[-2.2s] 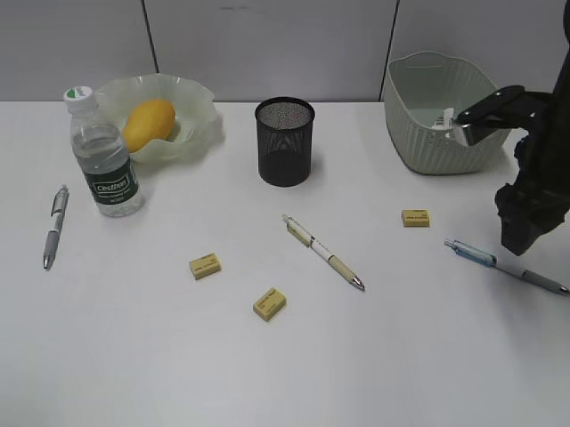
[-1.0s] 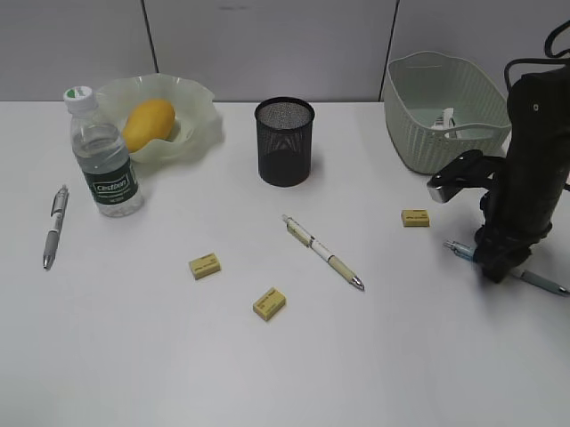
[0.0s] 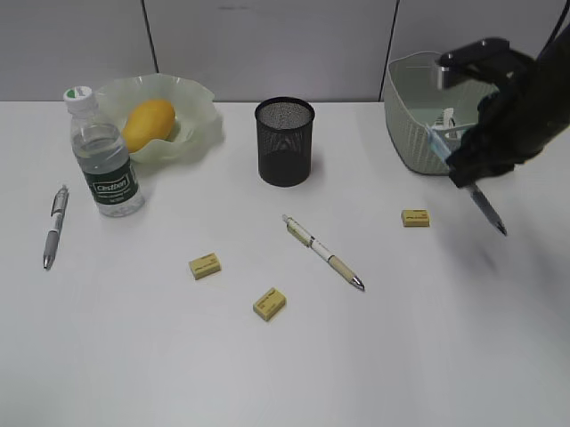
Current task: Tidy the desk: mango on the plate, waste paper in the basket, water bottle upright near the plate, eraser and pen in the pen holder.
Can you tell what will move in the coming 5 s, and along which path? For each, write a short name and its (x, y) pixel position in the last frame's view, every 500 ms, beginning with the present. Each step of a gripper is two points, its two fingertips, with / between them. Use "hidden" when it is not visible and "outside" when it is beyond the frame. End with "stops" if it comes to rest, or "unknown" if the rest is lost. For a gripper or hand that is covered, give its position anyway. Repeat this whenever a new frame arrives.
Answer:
blue and grey pen: (466, 181) (386, 117) (306, 53) (289, 83) (291, 124) stops
robot's right gripper: (459, 181)/(467, 177) (349, 20)/(359, 17) (293, 36)/(302, 34) (273, 76)/(285, 73) (257, 103)/(289, 93) (327, 161)/(361, 146) (391, 158)/(433, 140) (555, 243)/outside outside outside outside

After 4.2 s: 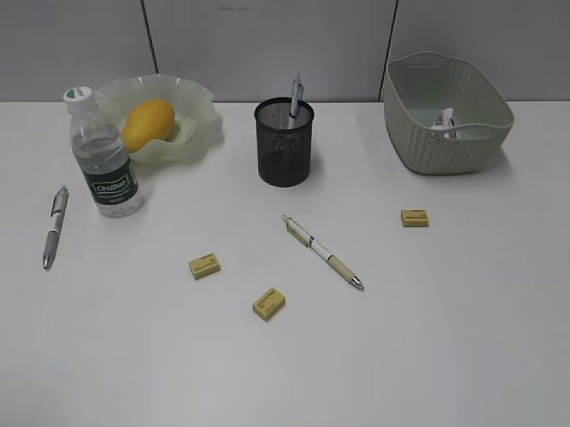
grey and white pen: (55, 227) (55, 227) (55, 227) (55, 227) (55, 227) (55, 227) (51, 231) (45, 240) (40, 246) hidden hidden
robot's left gripper: outside outside outside outside/(19, 211) outside/(28, 196) (23, 214)/(66, 206) (42, 226)/(74, 219) (53, 222)/(61, 221) (27, 226)/(35, 225) outside outside

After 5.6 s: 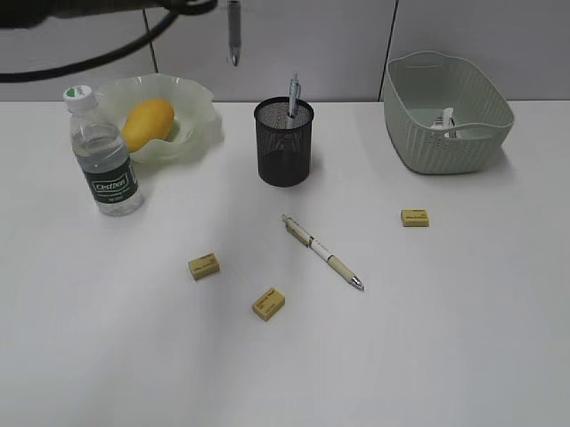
grey and white pen: (234, 11) (274, 50) (284, 89) (285, 126) stops
robot's left gripper: outside (271, 9)/(278, 8) (285, 72)/(292, 72) (265, 52)/(293, 52) (244, 44)/(277, 47) (83, 96)/(127, 107) outside stops

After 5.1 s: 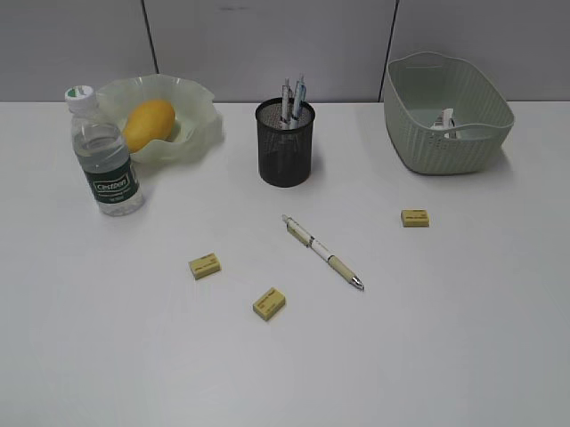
beige and white pen: (323, 252) (323, 252) (323, 252) (323, 252) (323, 252) (323, 252) (323, 252) (323, 252) (323, 252) (322, 249) (318, 238)
robot's right gripper: outside outside outside outside outside (507, 322)/(553, 299) (396, 230)/(430, 207) (329, 224)/(357, 202) (307, 242)/(333, 222) (309, 261)/(330, 244) (313, 253)/(323, 244)

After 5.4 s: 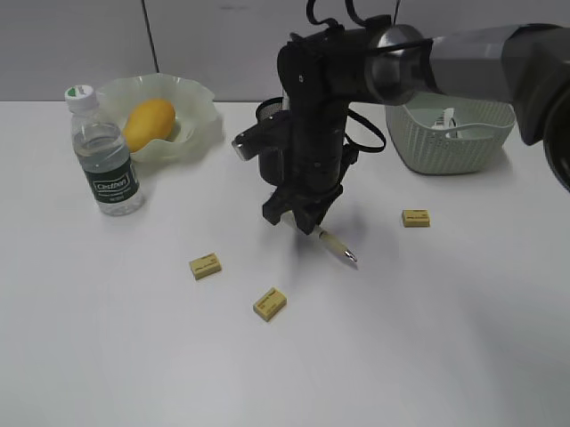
beige and white pen: (315, 230) (307, 141) (309, 89) (290, 65) (293, 60) (282, 86) (277, 126) stops
robot's right gripper: (303, 227)/(309, 222) (295, 144)/(302, 140) (309, 99)/(318, 95) (288, 57)/(297, 54) (290, 49)/(299, 47) (276, 65)/(284, 63) (268, 94)/(297, 86) (321, 148)/(352, 134) (405, 176)/(443, 157) outside outside

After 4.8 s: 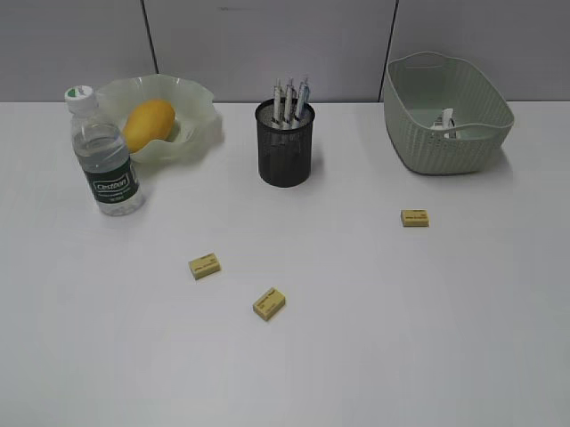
robot's left gripper: outside outside outside outside outside outside outside outside outside outside outside/(27, 209)

